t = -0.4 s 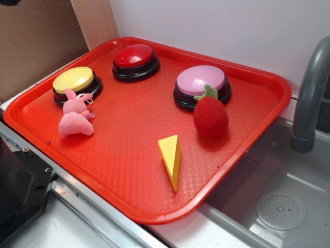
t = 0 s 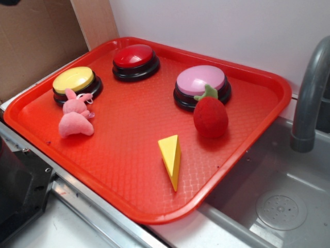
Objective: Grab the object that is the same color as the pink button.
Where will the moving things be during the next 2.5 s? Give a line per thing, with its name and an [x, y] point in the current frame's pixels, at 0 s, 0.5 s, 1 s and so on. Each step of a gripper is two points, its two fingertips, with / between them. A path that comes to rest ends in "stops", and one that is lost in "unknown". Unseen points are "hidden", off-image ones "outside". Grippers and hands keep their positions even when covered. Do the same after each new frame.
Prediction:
pink plush bunny: [76, 115] [76, 115] [76, 115] [76, 115] [74, 116] [70, 107]
robot's right gripper: outside/[15, 8] [0, 29]/[31, 30] [38, 81]/[75, 77] [62, 122]/[97, 113] [62, 129]/[96, 125] [66, 111]/[95, 109]

